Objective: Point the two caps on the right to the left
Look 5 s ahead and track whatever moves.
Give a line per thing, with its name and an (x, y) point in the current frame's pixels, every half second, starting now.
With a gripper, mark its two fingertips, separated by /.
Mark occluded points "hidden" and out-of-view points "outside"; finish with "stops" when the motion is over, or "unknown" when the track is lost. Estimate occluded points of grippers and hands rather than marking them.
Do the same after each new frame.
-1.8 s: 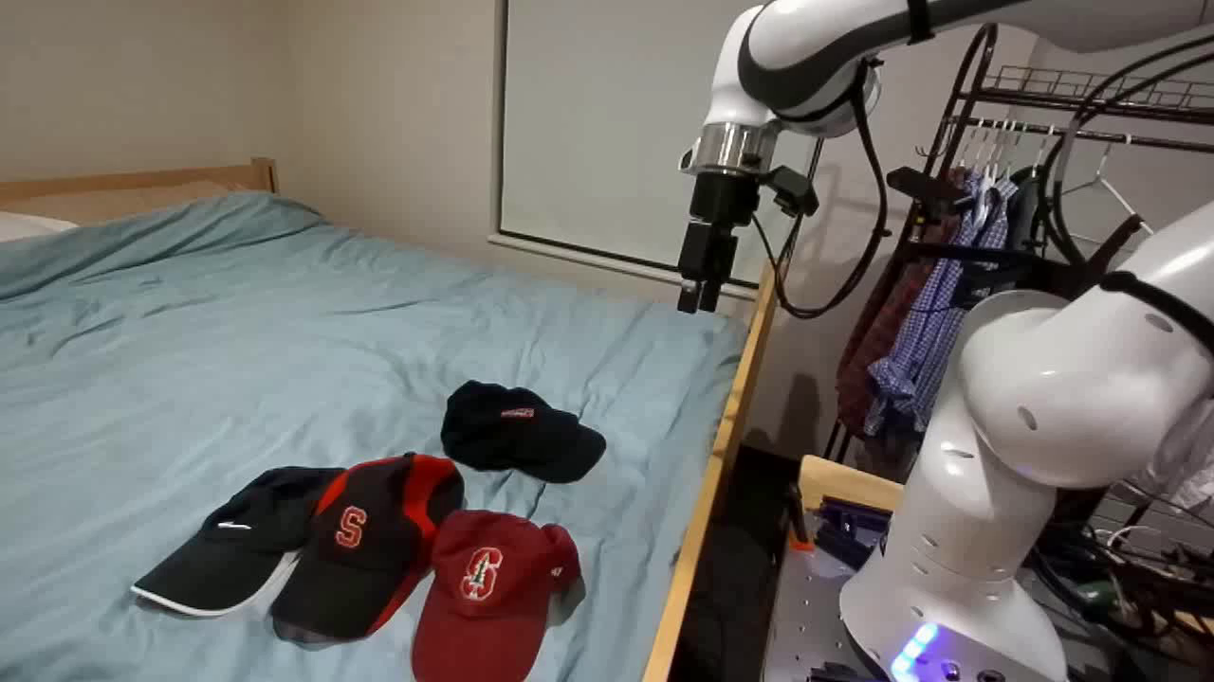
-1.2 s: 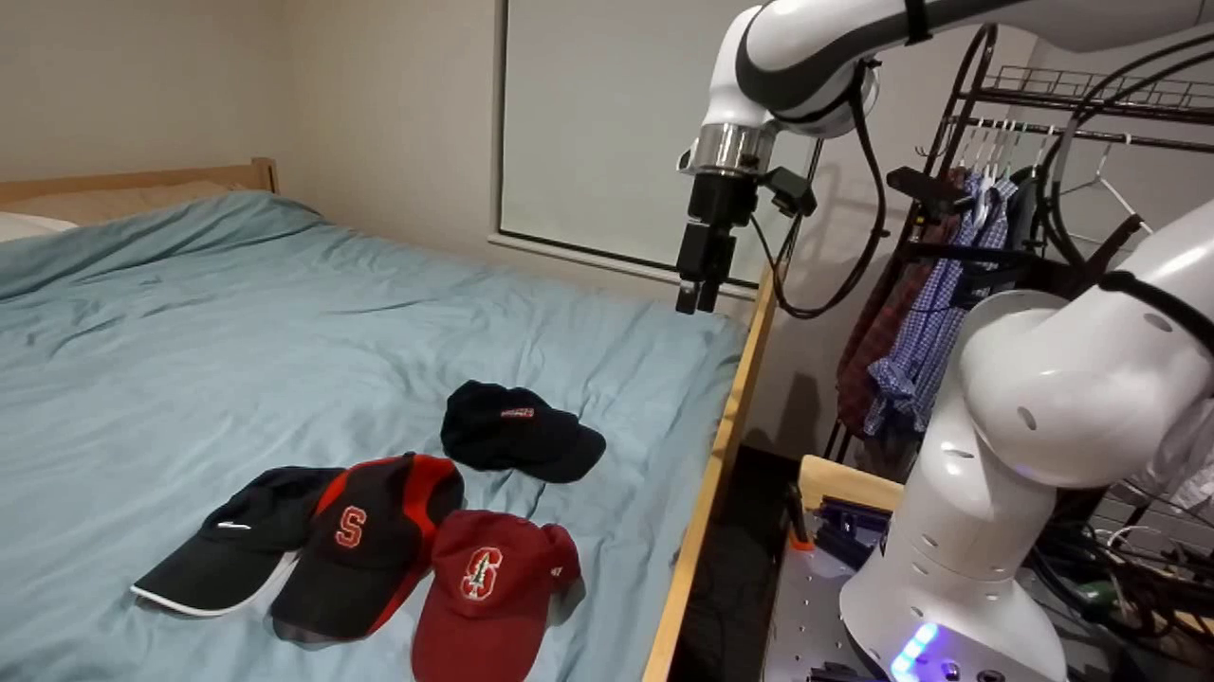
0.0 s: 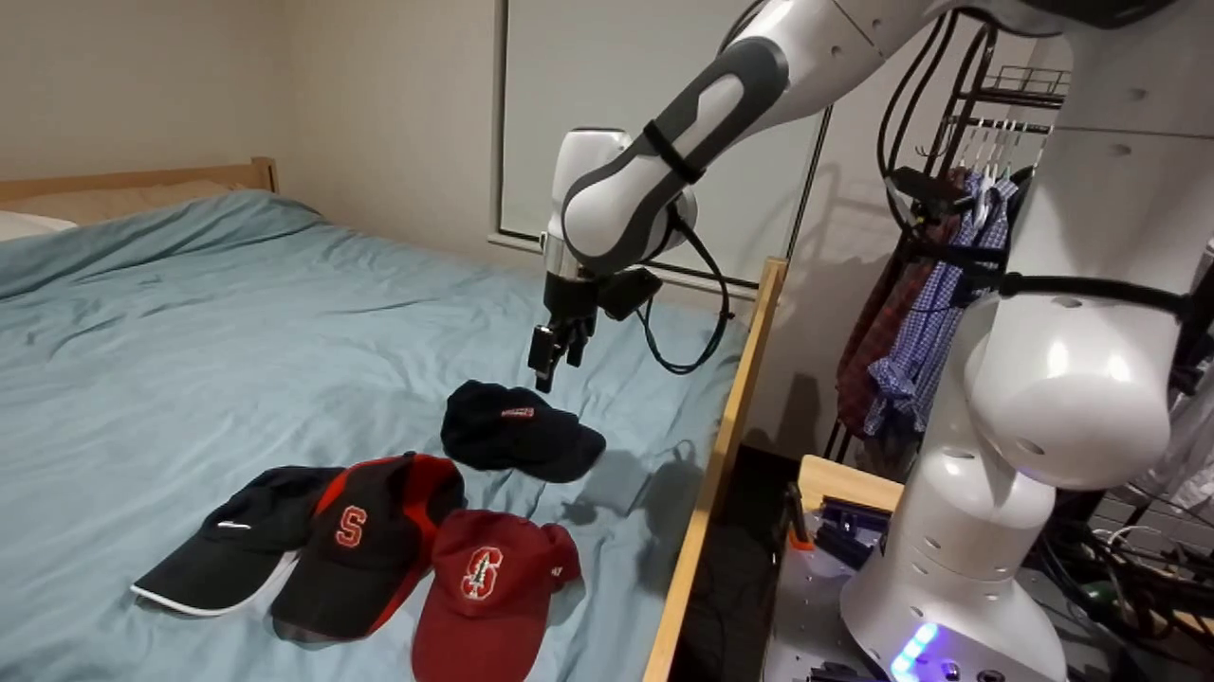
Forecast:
black cap with red lettering: (518, 426) (518, 426) (518, 426) (517, 426) (516, 426) (502, 413) (466, 387) (465, 421) stops
gripper: (573, 366)/(545, 390) (553, 376)/(526, 398) (528, 396)/(504, 419) (510, 403)/(489, 428) (499, 414)/(489, 427) (488, 416)/(488, 417) (457, 333)/(456, 333) (457, 333)/(455, 333) (479, 341)/(462, 350) (473, 365)/(449, 391) (469, 389)/(447, 418)

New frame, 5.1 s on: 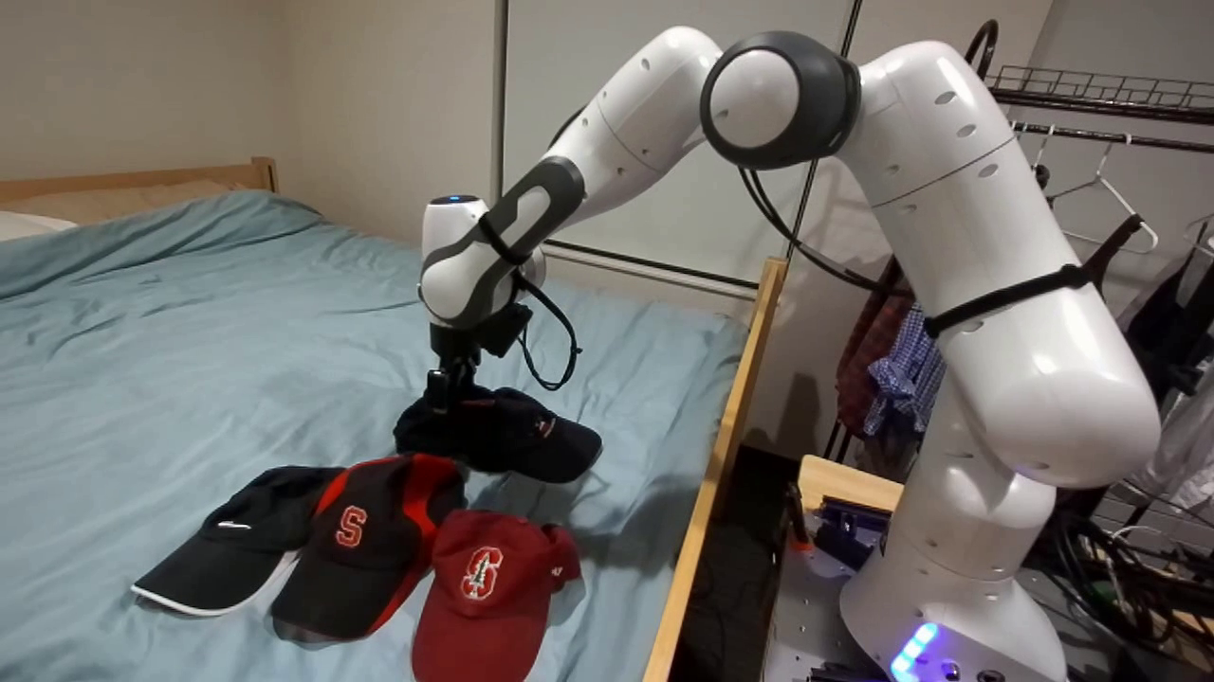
black cap with red lettering: (465, 421) (465, 422) (460, 414) (439, 368) (421, 411) (421, 411) (421, 411) (421, 412) stops
gripper: (468, 393)/(446, 421) (461, 406)/(447, 425) (452, 402)/(448, 405) (444, 332)/(442, 333) (460, 328)/(457, 329) (490, 334)/(469, 343) (492, 359)/(450, 373) (463, 382)/(421, 391) (464, 402)/(425, 415) (456, 406)/(432, 416) (449, 402)/(440, 406)

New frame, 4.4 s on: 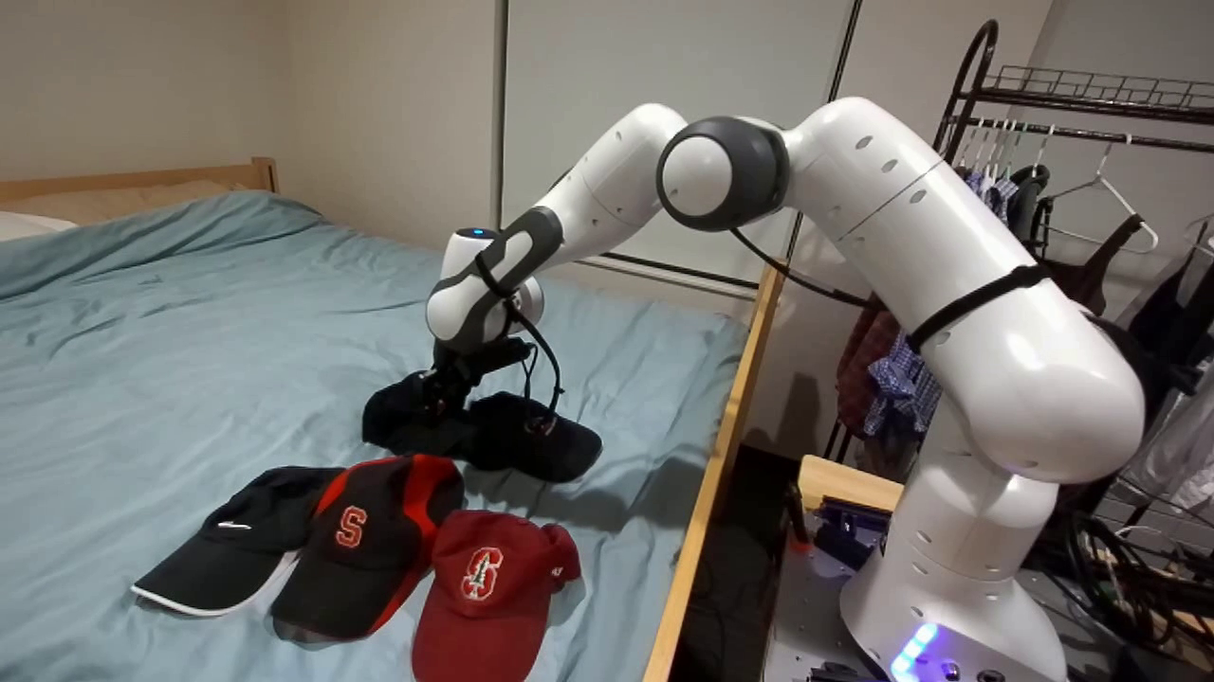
black cap with red lettering: (421, 417) (422, 420) (422, 424) (422, 427) (422, 428) (437, 420) (436, 418) (435, 417) (435, 416) (433, 397) (428, 386)
gripper: (459, 406)/(432, 417) (450, 405)/(438, 410) (447, 395)/(444, 396) (431, 415)/(427, 415) (433, 412)/(430, 412) (453, 399)/(451, 399) (440, 413)/(438, 412) (439, 407)/(437, 406) (435, 413)/(433, 411) (435, 386)/(434, 384) (424, 367)/(424, 365)

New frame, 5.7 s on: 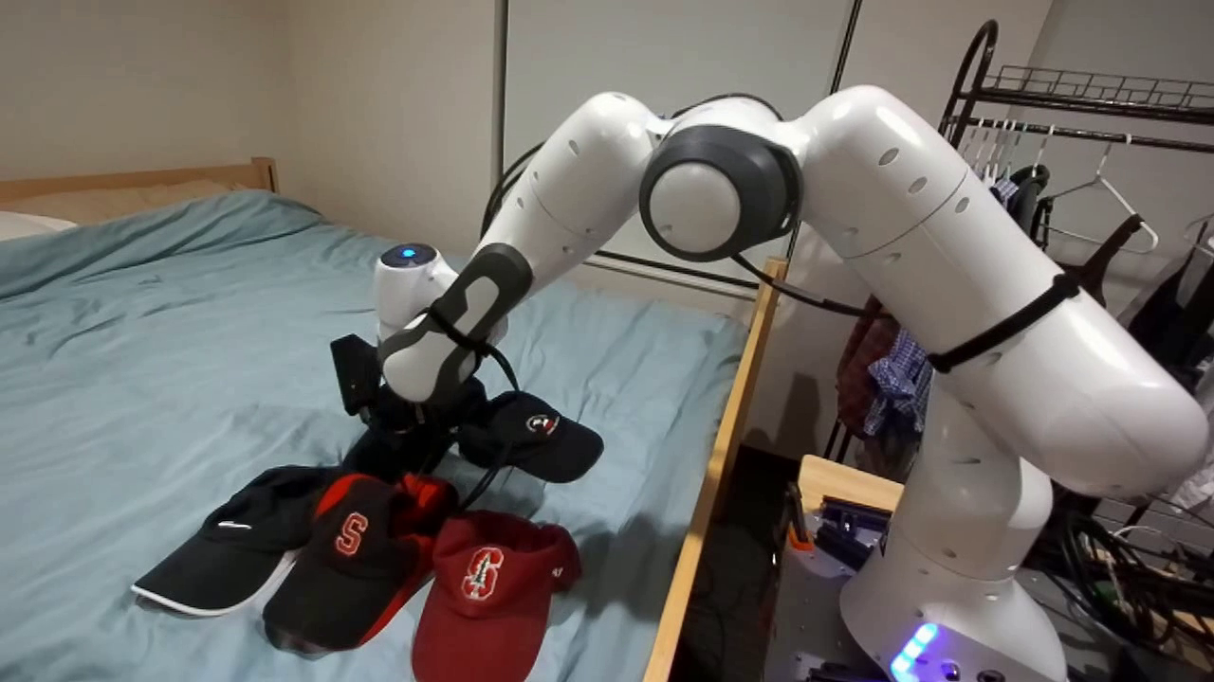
gripper: (415, 437)/(412, 425) (414, 396)/(389, 370) (415, 372)/(370, 346) (418, 390)/(362, 376) (503, 343)/(447, 348) (520, 344)/(467, 357) (535, 371)/(489, 390) (523, 387)/(488, 410) (549, 407)/(520, 433) (545, 424)/(525, 450) (539, 435)/(529, 448)

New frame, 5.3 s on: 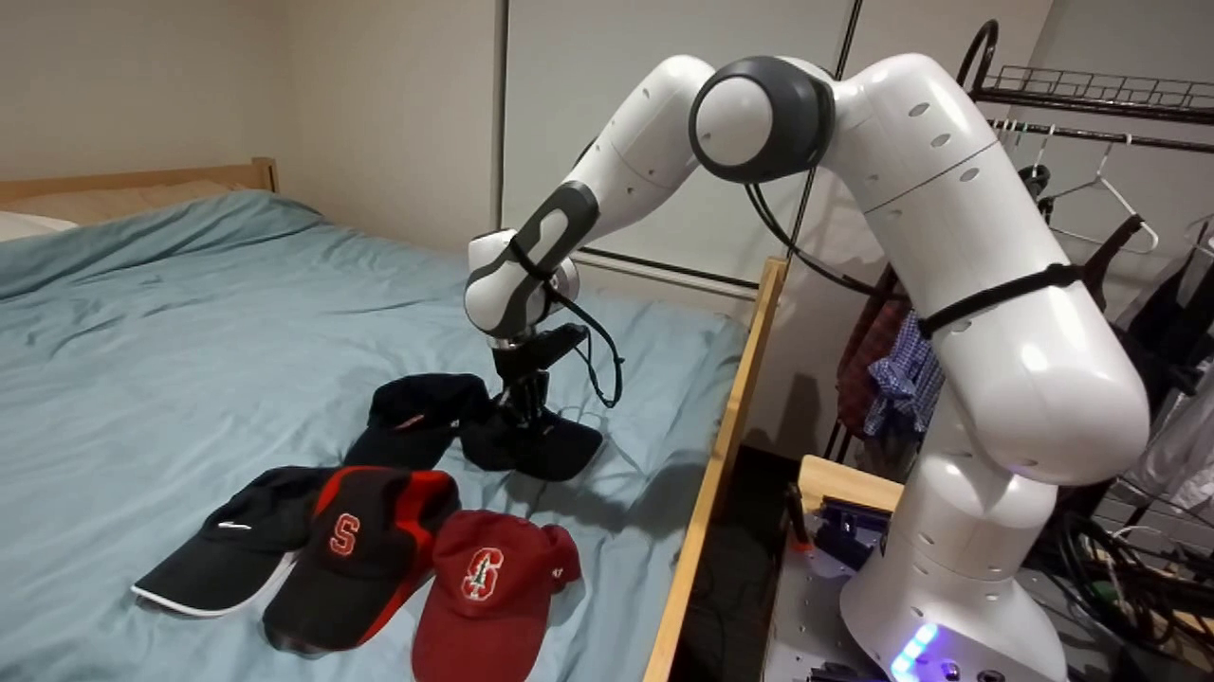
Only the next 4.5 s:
black cap with round emblem: (529, 439) (543, 424) (549, 416) (549, 433) (539, 451) (526, 451) stops
gripper: (537, 431)/(531, 437) (549, 413)/(547, 414) (555, 406)/(553, 406) (555, 424)/(552, 424) (537, 449)/(534, 449) (510, 440)/(508, 439) (517, 443)/(503, 437) (535, 388)/(492, 384) (523, 346)/(464, 353) (473, 349)/(407, 370)

